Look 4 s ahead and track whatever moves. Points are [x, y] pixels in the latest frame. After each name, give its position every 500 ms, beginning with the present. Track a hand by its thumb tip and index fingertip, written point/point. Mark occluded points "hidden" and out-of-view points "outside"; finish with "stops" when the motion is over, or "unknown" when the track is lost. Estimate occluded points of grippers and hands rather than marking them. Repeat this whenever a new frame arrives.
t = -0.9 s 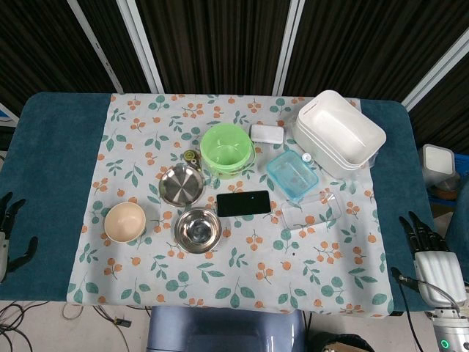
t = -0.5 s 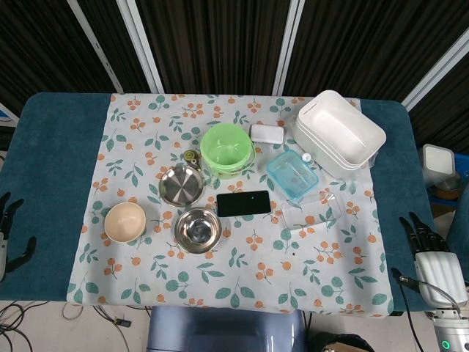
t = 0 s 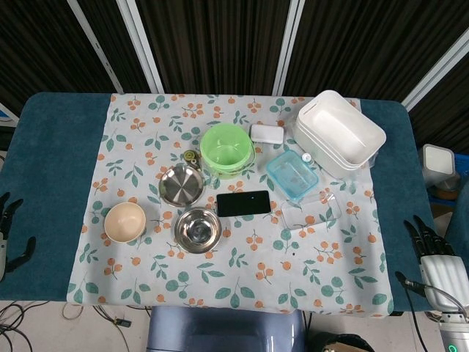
clear plastic container: [311, 210] [311, 210] [311, 210] [311, 210] [311, 210] [309, 214] [308, 218] [319, 211] [331, 192]
right robot hand: [396, 273]/[405, 221] [384, 272]/[389, 221] [355, 253]/[352, 207] [328, 236]/[323, 203] [322, 231]/[323, 213] [319, 231]/[320, 221] [322, 229]/[321, 222] [336, 221]/[334, 215] [350, 208]/[348, 203]

